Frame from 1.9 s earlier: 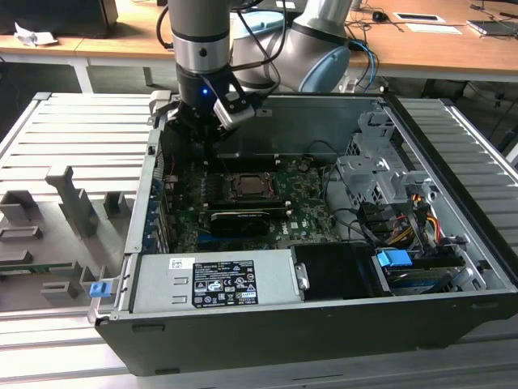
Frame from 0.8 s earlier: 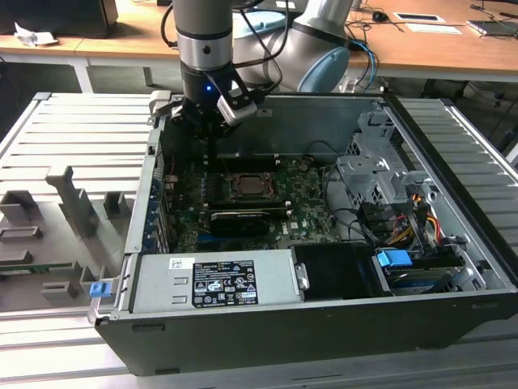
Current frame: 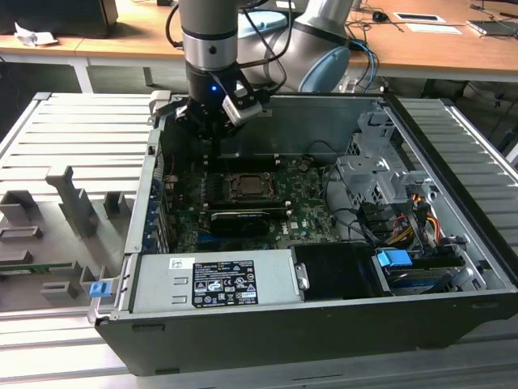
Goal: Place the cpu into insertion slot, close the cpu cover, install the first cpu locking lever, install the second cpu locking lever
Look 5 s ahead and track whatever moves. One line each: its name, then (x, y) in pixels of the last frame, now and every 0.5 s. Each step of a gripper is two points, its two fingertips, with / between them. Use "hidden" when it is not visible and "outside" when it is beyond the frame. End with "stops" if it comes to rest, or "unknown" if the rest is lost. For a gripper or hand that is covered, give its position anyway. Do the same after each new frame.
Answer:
first metal CPU locking lever: (225, 165) (227, 164) (231, 162) (236, 163) (243, 164) (243, 164) (243, 164) (244, 165) stops
gripper: (216, 156)/(216, 156) (220, 156)/(219, 156) (224, 156)/(224, 156) (229, 156)/(229, 156) (237, 157)/(236, 157) (240, 159)/(240, 159) (243, 161)/(243, 161) (245, 162)/(244, 162) (249, 163)/(249, 163) (253, 164)/(252, 164) (253, 165)/(253, 165)

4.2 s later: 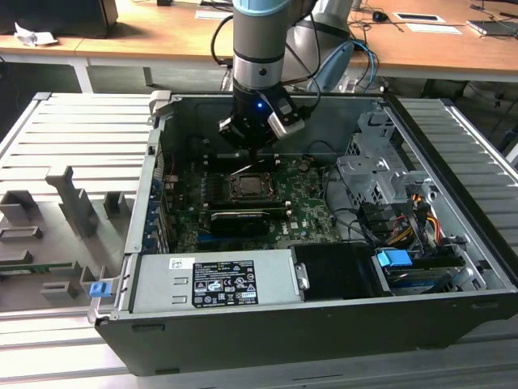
gripper: (251, 164)/(251, 164) (253, 165)/(253, 165) (253, 165)/(253, 165) (254, 165)/(254, 165) (256, 166)/(255, 166) (256, 168)/(256, 168) (256, 170)/(256, 170) (257, 172)/(257, 172) (257, 173)/(257, 173) (257, 173)/(257, 173) (257, 168)/(257, 168)

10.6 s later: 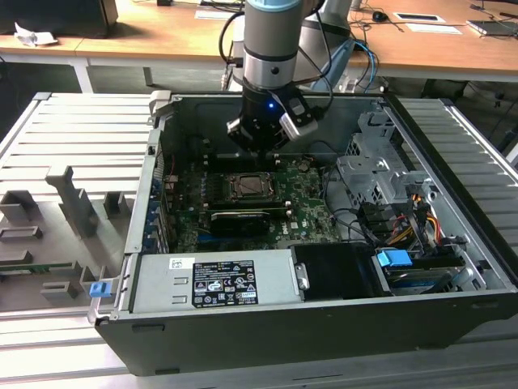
gripper: (260, 167)/(259, 167) (260, 168)/(260, 168) (261, 167)/(260, 167) (261, 170)/(261, 170) (261, 172)/(261, 172) (262, 173)/(261, 173) (262, 179)/(262, 179) (262, 185)/(262, 185) stops

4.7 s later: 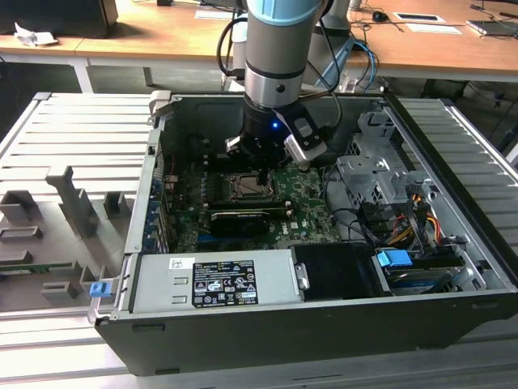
gripper: (261, 185)/(261, 185) (260, 185)/(260, 185) (256, 185)/(256, 185) (255, 188)/(254, 188) (255, 194)/(255, 194) (251, 193)/(251, 193) (246, 194)/(246, 194) (246, 197)/(245, 197) (242, 195)/(242, 196) (240, 196)/(240, 196) (239, 198)/(238, 198)

